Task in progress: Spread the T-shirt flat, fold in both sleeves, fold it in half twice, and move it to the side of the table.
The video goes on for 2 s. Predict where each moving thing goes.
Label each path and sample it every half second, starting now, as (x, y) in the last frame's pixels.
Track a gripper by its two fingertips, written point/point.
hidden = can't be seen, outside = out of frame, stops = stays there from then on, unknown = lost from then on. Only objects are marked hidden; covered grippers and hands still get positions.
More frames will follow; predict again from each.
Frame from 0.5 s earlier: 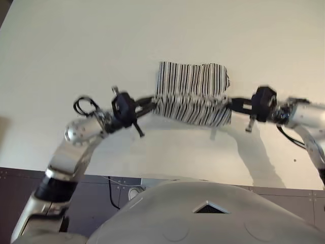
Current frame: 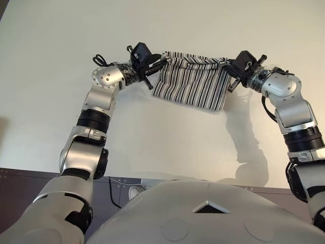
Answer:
striped T-shirt: (191, 81) (192, 78) (259, 68) (306, 65) (308, 68)
left gripper: (165, 56)/(167, 60) (118, 40)/(134, 44) (94, 41)/(106, 38) outside outside
right gripper: (222, 65)/(224, 62) (199, 49)/(206, 39) (251, 69)/(258, 63) (298, 34)/(309, 31) outside

